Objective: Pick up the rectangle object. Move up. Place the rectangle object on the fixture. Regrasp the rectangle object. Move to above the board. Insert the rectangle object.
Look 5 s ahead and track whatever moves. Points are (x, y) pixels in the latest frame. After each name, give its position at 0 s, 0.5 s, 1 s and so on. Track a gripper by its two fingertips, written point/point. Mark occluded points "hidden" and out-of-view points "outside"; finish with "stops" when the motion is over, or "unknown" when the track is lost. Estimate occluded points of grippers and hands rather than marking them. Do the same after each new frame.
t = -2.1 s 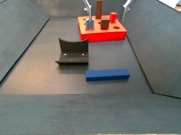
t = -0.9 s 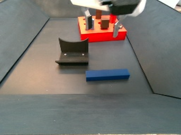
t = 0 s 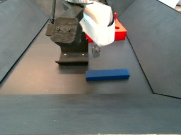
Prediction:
blue rectangular bar: (108, 75) (108, 75) (108, 75) (108, 75) (107, 75) (109, 76) (109, 74) (111, 63) (113, 48) (111, 34) (99, 23)
gripper: (84, 43)/(96, 56) (96, 53)/(105, 68) (98, 63)/(106, 79) (99, 68)/(106, 84) (101, 73)/(104, 80) (102, 73)/(105, 81) (102, 71)/(105, 79) (103, 61)/(107, 69) (105, 48)/(109, 55) (107, 31)/(112, 37) (91, 19)/(98, 24)

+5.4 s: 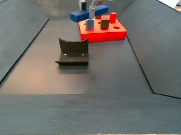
blue rectangular bar: (89, 14) (79, 12) (70, 12) (71, 13) (72, 15) (74, 28) (73, 41) (73, 43) stops
gripper: (83, 14)/(90, 18) (75, 13)/(84, 16) (65, 14)/(76, 16) (66, 12)/(77, 14) (67, 12)/(78, 13) (68, 30)/(78, 29) (69, 46)/(78, 46) (61, 40)/(82, 39) (58, 24)/(81, 23) (57, 5)/(80, 3) outside

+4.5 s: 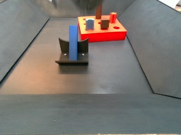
blue rectangular bar: (73, 43) (73, 43) (73, 43) (73, 43) (73, 43) (73, 43) (73, 43) (73, 43) (73, 43) (73, 43) (74, 36)
gripper: (57, 5)/(80, 3) outside outside outside outside outside outside (60, 3)/(84, 1) (63, 20)/(84, 19) (64, 33)/(84, 31) (70, 33)/(79, 32)

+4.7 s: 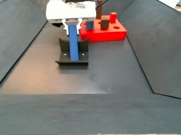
blue rectangular bar: (74, 43) (75, 32) (76, 20) (77, 8) (79, 1) (86, 0) hidden hidden hidden hidden hidden
gripper: (68, 36)/(80, 35) (70, 28)/(80, 28) (71, 14)/(82, 13) outside outside outside outside outside outside outside outside

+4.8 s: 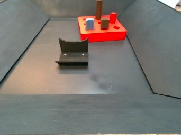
blue rectangular bar: hidden hidden hidden (90, 0) (88, 0) (86, 2) (85, 3) (85, 5) (86, 6) (86, 8) (85, 10)
gripper: outside outside outside outside outside outside outside outside outside outside (81, 1)/(88, 1)

